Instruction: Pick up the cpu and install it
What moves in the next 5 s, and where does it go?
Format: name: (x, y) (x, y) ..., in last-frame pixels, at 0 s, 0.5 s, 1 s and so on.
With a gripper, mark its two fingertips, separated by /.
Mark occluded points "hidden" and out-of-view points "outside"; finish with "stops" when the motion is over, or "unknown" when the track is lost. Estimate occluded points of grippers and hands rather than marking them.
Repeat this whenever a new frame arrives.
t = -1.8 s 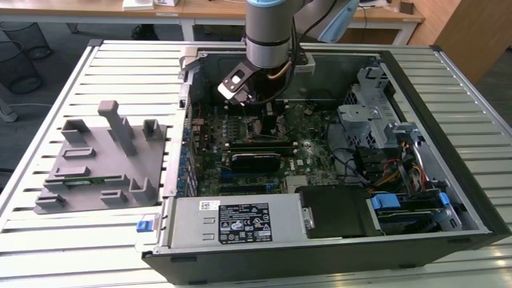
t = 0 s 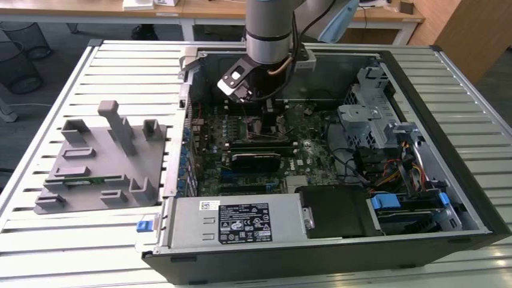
gripper: (264, 136)/(262, 121) (265, 134)/(262, 120) (264, 130)/(263, 120) (264, 125)/(263, 120) (264, 121)/(264, 121) (264, 120)/(264, 119) (264, 118)/(264, 118) (264, 115)/(264, 114) (265, 112)/(265, 112) (265, 110)/(265, 110) (265, 107)/(265, 107)

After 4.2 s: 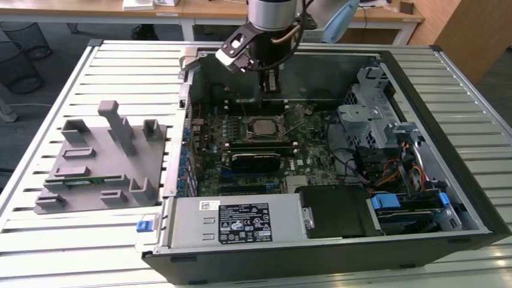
gripper: (265, 111)/(265, 111) (265, 109)/(265, 109) (265, 106)/(265, 105) (266, 105)/(266, 105) (266, 108)/(266, 108) (269, 109)/(269, 109) (271, 109)/(271, 109) (274, 110)/(274, 110) (282, 110)/(282, 110) (289, 110)/(289, 110) (293, 110)/(293, 110)

